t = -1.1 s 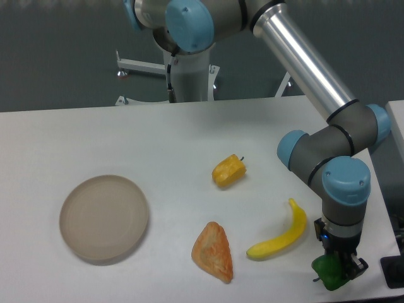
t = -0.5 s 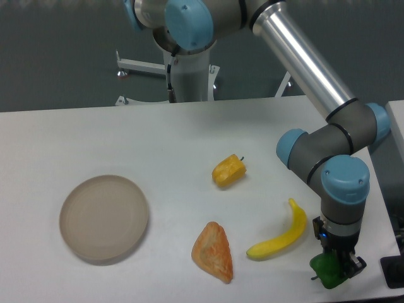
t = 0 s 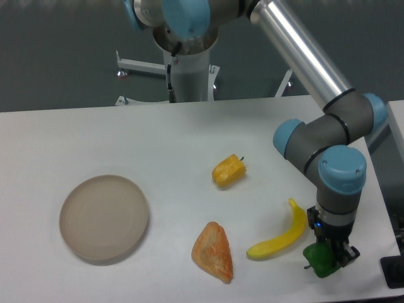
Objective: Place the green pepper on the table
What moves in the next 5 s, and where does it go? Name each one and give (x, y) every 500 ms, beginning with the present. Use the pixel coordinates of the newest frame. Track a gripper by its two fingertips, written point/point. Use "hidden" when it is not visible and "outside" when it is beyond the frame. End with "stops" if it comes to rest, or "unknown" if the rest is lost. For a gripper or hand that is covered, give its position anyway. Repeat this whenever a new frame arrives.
green bell pepper: (321, 259) (316, 223) (305, 185) (290, 162) (282, 156) (280, 156) (280, 156) (280, 158) (281, 158) stops
gripper: (333, 261)/(323, 249) (328, 225)/(318, 214) (318, 183)/(310, 173) (295, 160)/(289, 151) (289, 157)/(282, 149) (288, 157)/(280, 149) (288, 158)/(281, 149) (288, 159)/(281, 151) (290, 161)/(280, 150) (295, 164)/(278, 146) (306, 168)/(284, 145)

